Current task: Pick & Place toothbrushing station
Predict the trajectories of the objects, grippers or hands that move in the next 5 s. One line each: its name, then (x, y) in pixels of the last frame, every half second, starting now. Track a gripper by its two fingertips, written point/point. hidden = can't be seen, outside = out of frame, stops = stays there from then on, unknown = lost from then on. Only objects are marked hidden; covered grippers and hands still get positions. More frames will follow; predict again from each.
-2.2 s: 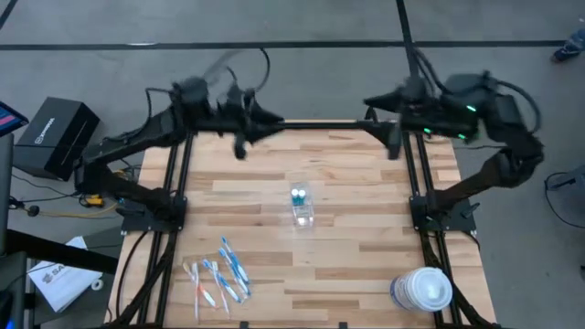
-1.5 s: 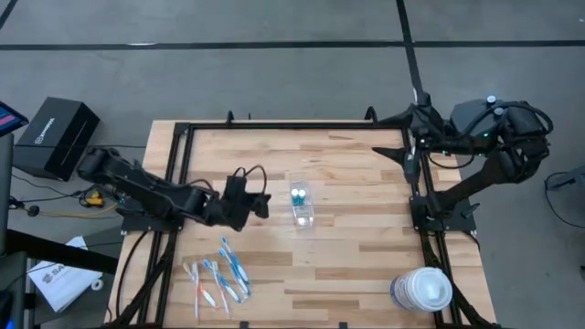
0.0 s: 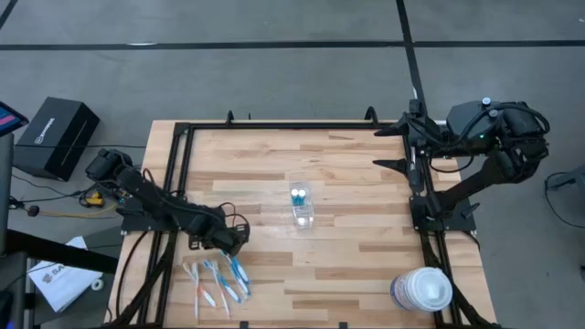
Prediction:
blue toothbrush: (235, 260) (235, 260) (235, 260) (239, 258) (249, 188) (263, 156) (284, 166) (291, 166) (294, 172) (296, 179) (293, 189)
blue toothbrush: (236, 272) (236, 272) (236, 272) (218, 277) stops
clear plastic holder with small bottles: (301, 202) (301, 202) (301, 202) (301, 202) (301, 202) (301, 202) (301, 202) (301, 202) (301, 202) (301, 202) (294, 218)
robot's left gripper: (222, 243)/(233, 241) (217, 237)/(227, 235) (220, 239)/(229, 237) (233, 230)/(234, 230) (241, 163)/(241, 163) (248, 124)/(248, 124) (285, 148)/(286, 149) (293, 147)/(293, 147) (298, 151)/(298, 152) (301, 160)/(302, 161) (303, 170)/(304, 172)
robot's right gripper: (373, 160)/(374, 135) (372, 157)/(374, 132) (369, 146)/(372, 122) (366, 133)/(372, 111) (365, 116)/(371, 95) (365, 96)/(373, 78) (365, 91)/(374, 75) (360, 93)/(369, 78) (360, 95)/(369, 79) (359, 99)/(368, 82) (360, 101)/(368, 84)

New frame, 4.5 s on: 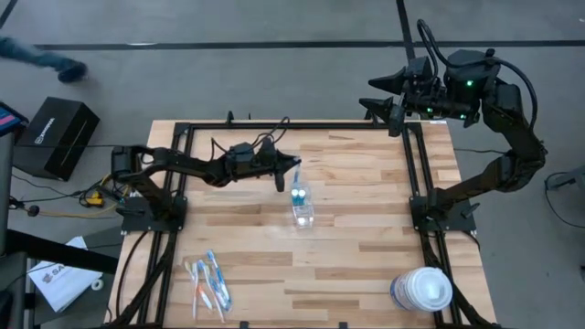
clear plastic holder with small bottles: (301, 202) (294, 218) stops
robot's left gripper: (301, 160)/(302, 161) (303, 170)/(304, 172) (301, 159)/(303, 165) (300, 149)/(301, 156) (245, 161)/(249, 163) (229, 210)/(236, 211) (220, 246)/(228, 245) (222, 248)/(229, 247) (220, 248)/(227, 247) (206, 249)/(218, 249) (207, 251)/(218, 250)
robot's right gripper: (359, 99)/(368, 82) (360, 101)/(368, 84) (364, 99)/(372, 81) (364, 100)/(372, 81) (364, 101)/(369, 79) (364, 107)/(367, 83) (366, 118)/(364, 93) (366, 122)/(364, 96) stops

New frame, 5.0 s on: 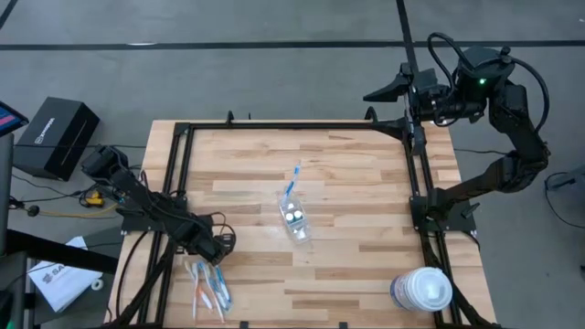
blue toothbrush: (219, 277) (222, 281) (236, 255) (257, 204) (280, 186) (286, 187) (290, 195) (296, 196) stops
orange toothbrush: (215, 294) (215, 294) (202, 296) stops
robot's left gripper: (207, 251)/(218, 250) (211, 255)/(221, 255) (237, 228)/(237, 228) (252, 177)/(252, 177) (278, 160)/(279, 160) (286, 166)/(286, 166) (293, 177)/(294, 179) (291, 175)/(297, 183) (272, 168)/(277, 177) (241, 223)/(247, 226) (220, 243)/(228, 245)
robot's right gripper: (365, 124)/(363, 100) (365, 123)/(363, 99) (364, 116)/(364, 93) (365, 109)/(365, 86) (365, 108)/(365, 86) (365, 109)/(365, 87) (364, 110)/(365, 89) (364, 111)/(365, 89) (364, 112)/(364, 90) (365, 107)/(365, 83) (365, 111)/(364, 87)

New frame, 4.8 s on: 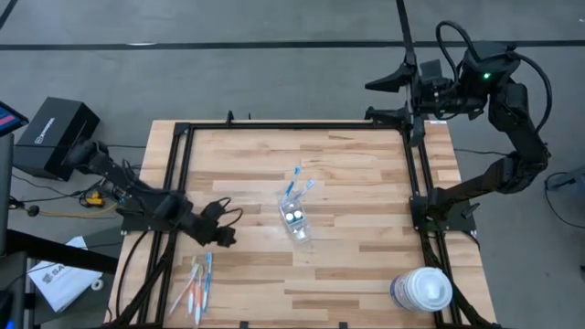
blue toothbrush: (207, 282) (207, 282) (207, 282) (207, 282) (211, 288) (222, 276) (239, 254) (236, 259) (238, 260) (240, 257) (253, 244)
orange toothbrush: (198, 296) (198, 296) (198, 296) (198, 296) (200, 297) (211, 278) (221, 258) (218, 261) stops
robot's left gripper: (229, 239)/(236, 241) (211, 246)/(219, 248) (204, 250)/(212, 251) (201, 253)/(210, 254) (210, 260)/(219, 261) (227, 249)/(228, 249) (243, 219)/(244, 219) (235, 231)/(239, 231) (234, 229)/(243, 228) (239, 233)/(248, 233) (250, 233)/(250, 233)
robot's right gripper: (365, 111)/(364, 87) (362, 114)/(361, 90) (357, 117)/(355, 93) (355, 118)/(353, 94) (353, 117)/(351, 93) (353, 117)/(351, 93) (353, 115)/(351, 91) (353, 115)/(351, 91) (353, 115)/(351, 91) (353, 115)/(351, 91) (345, 116)/(344, 93)

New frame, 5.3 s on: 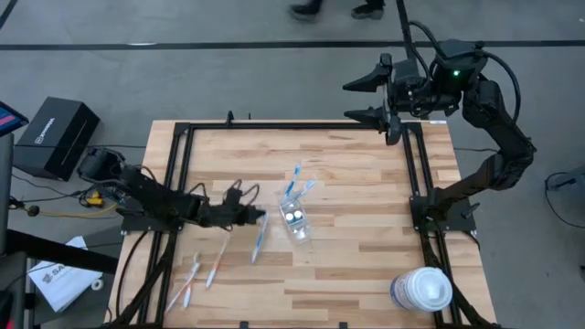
blue toothbrush: (291, 186) (291, 186) (291, 186) (291, 186) (288, 188) (277, 196) (273, 195) (270, 195) stops
blue toothbrush: (300, 196) (300, 196) (300, 196) (300, 196) (296, 197) (282, 201) (279, 200) stops
blue toothbrush: (261, 237) (268, 212) (276, 187) (283, 184) (286, 196) (282, 206) (279, 204) stops
clear plastic holder with small bottles: (294, 219) (294, 219) (294, 219) (294, 219) (292, 220) (283, 224) stops
robot's left gripper: (266, 213)/(266, 213) (259, 166)/(259, 166) (263, 152)/(263, 152) (284, 163)/(284, 163) (292, 181)/(292, 181) (294, 193)/(294, 193) (294, 190)/(294, 191) (290, 184)/(291, 186) (286, 187)/(287, 190) (281, 179)/(282, 187) (270, 180)/(271, 188)
robot's right gripper: (344, 112)/(342, 88) (344, 107)/(343, 84) (346, 101)/(345, 79) stops

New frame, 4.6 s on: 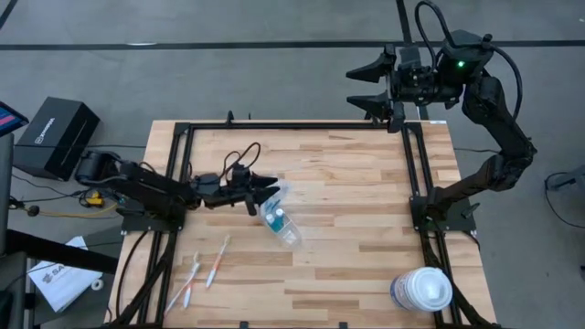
orange toothbrush: (218, 261) (218, 261) (218, 261) (218, 261) (218, 261) (218, 261) (218, 261) (218, 261) (218, 263) (223, 265) (238, 254)
robot's left gripper: (279, 181)/(281, 188) (268, 182)/(269, 190) (266, 197)/(267, 202) (259, 217)/(263, 221) (248, 208)/(250, 212) (225, 227)/(229, 230) (214, 244)/(220, 246) (220, 250)/(227, 252) (217, 261)/(224, 264) (219, 262)/(221, 263) (236, 255)/(236, 255)

